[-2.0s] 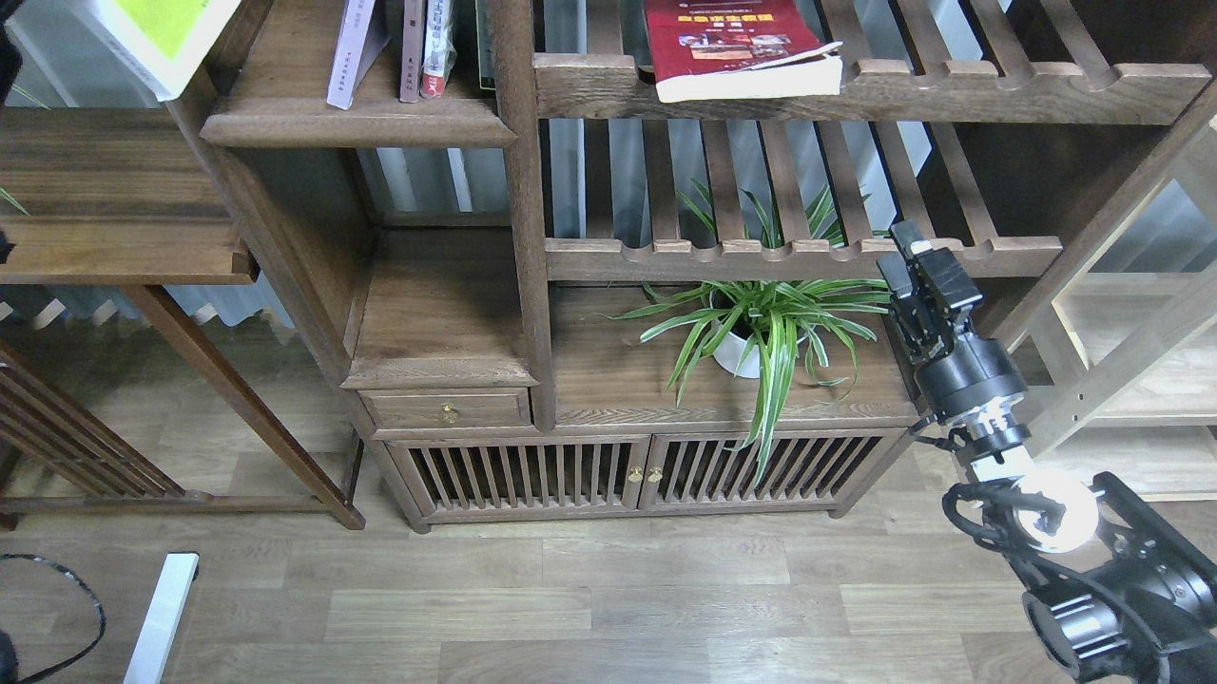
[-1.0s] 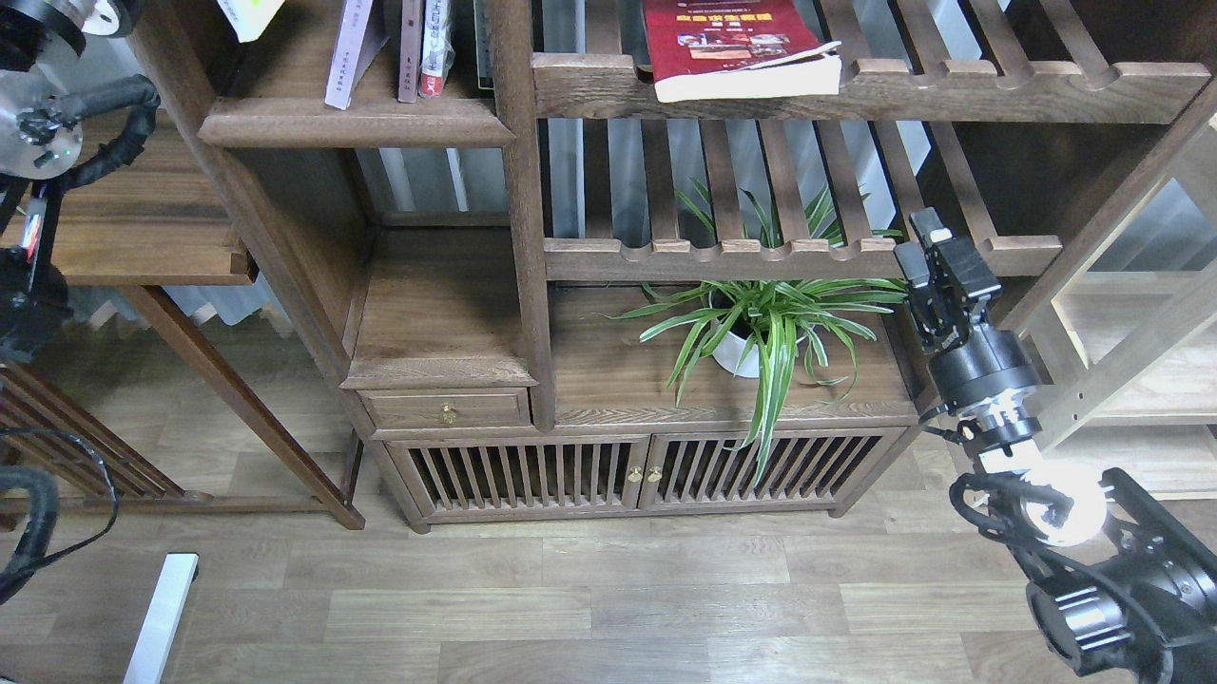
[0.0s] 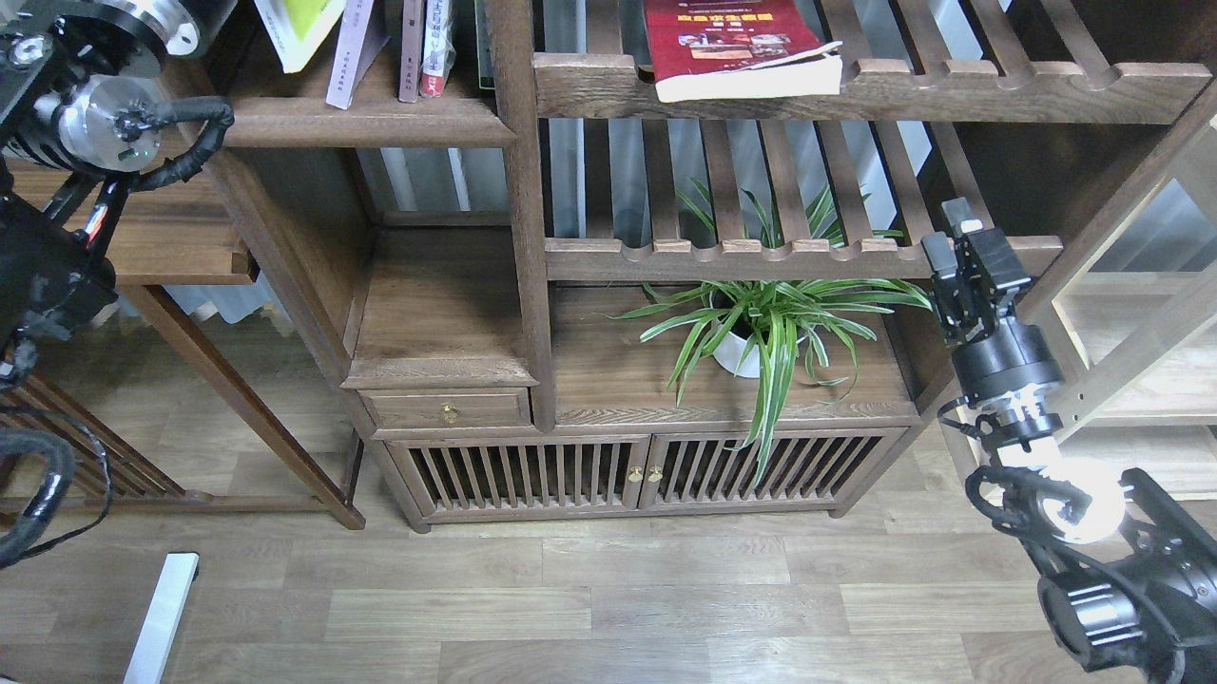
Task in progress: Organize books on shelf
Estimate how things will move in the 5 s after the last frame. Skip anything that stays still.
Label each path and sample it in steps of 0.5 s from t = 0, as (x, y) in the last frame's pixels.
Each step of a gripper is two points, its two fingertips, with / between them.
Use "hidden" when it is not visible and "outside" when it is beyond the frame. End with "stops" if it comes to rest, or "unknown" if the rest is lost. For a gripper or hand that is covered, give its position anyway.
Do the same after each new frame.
green and white book: (300, 10) (304, 25) (306, 30) (329, 25) (317, 30) stops
robot's left gripper: outside outside outside outside outside outside outside outside outside outside (461, 57)/(547, 161)
robot's right gripper: (968, 216)/(906, 231) (995, 204)/(931, 218) (996, 203)/(932, 217) (1012, 197)/(947, 211) (1010, 197)/(945, 212) (1011, 199)/(946, 212) (1012, 197)/(947, 211) (1070, 172)/(988, 185) (1063, 152)/(979, 166) (926, 153)/(854, 174) (816, 109)/(747, 145)

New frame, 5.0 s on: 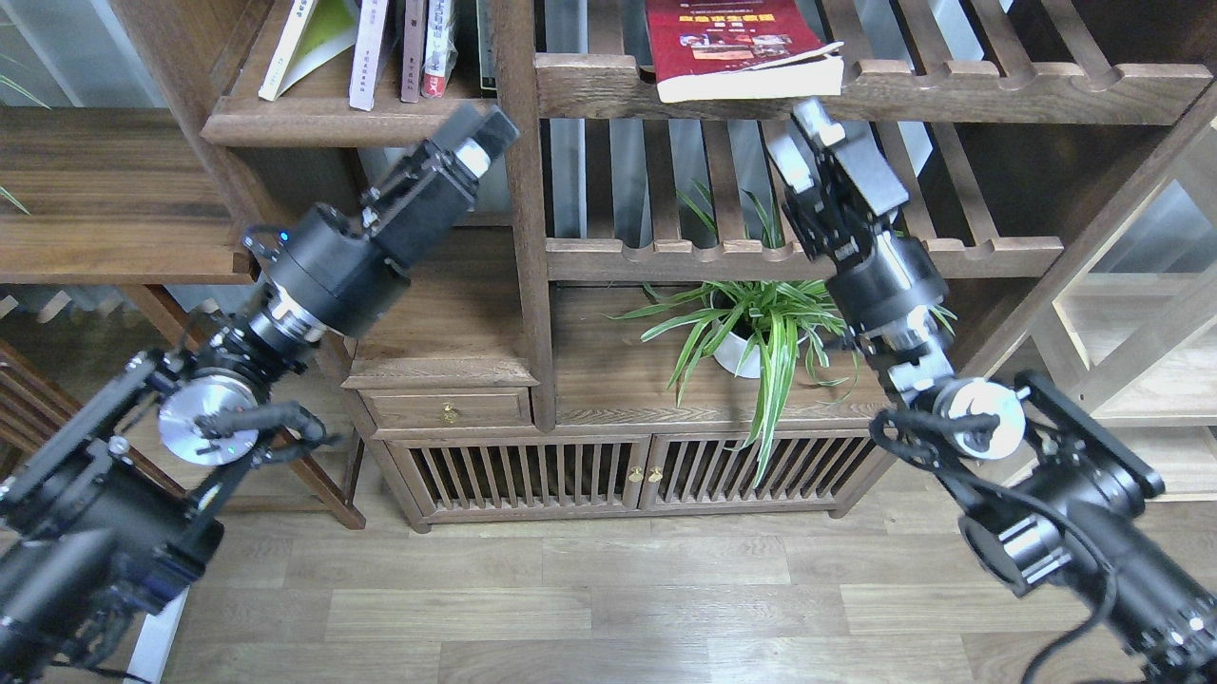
red book: (738, 38) (738, 38) (738, 38) (738, 38) (738, 38) (738, 38) (759, 34) (784, 35) (783, 74) (734, 97) (691, 100)
robot's left gripper: (463, 62)/(548, 164) (521, 98)/(600, 195) (522, 80)/(603, 179) (511, 73)/(594, 172) (503, 67)/(587, 166) (502, 69)/(586, 167) (502, 69)/(586, 167) (487, 68)/(575, 159) (490, 61)/(579, 145) (516, 75)/(600, 156) (538, 75)/(620, 153)
robot's right gripper: (814, 104)/(745, 140) (779, 43)/(705, 81) (725, 91)/(657, 134) (722, 82)/(658, 123) (736, 61)/(680, 92) (744, 60)/(708, 78) (744, 54)/(738, 56) (767, 56)/(765, 57) (778, 101)/(776, 102) (727, 149)/(725, 150) (680, 138)/(678, 139)

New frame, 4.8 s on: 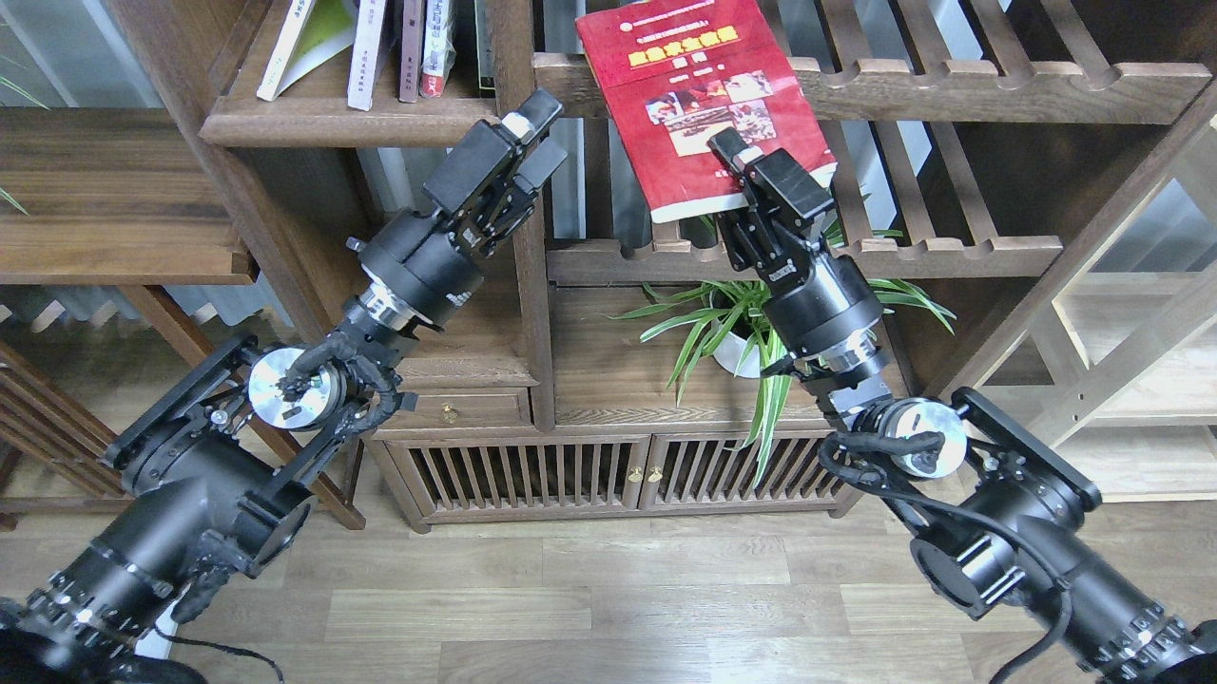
red book: (704, 101) (663, 98) (665, 103) (669, 105) (669, 102) (671, 100) (684, 110) (735, 111) (675, 41) (460, 2) (248, 0)
robot's left gripper: (534, 81)/(616, 160) (549, 52)/(629, 126) (573, 48)/(638, 116) (622, 79)/(665, 133) (630, 79)/(651, 104) (647, 91)/(647, 91) (654, 102)/(654, 102) (721, 124)/(721, 126) outside outside outside
robot's right gripper: (700, 138)/(699, 139) (650, 130)/(648, 131) (663, 135)/(662, 136) (667, 136)/(665, 137) (664, 136)/(662, 138) (687, 133)/(663, 149) (773, 112)/(711, 145) (839, 132)/(777, 161) (845, 141)/(784, 169) (864, 143)/(804, 174) (877, 145)/(817, 178)

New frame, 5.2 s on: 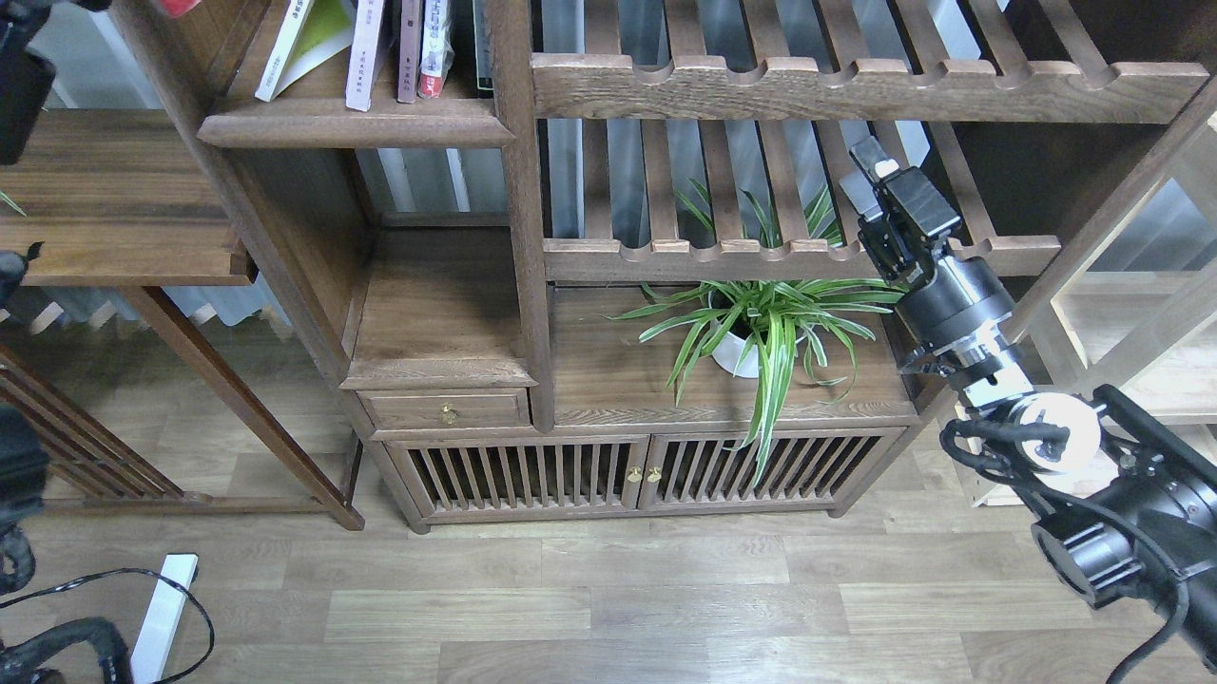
red book: (179, 0) (80, 0) (74, 0) hidden hidden hidden hidden (249, 42) stops
robot's right gripper: (881, 146)/(821, 179) (889, 150)/(830, 182) (898, 154)/(839, 185) (913, 151)/(853, 180) (938, 141)/(876, 169) (955, 151)/(891, 176) (973, 152)/(908, 175) (971, 150)/(907, 174) (969, 127)/(902, 151) (982, 107)/(905, 135) (996, 110)/(915, 137)

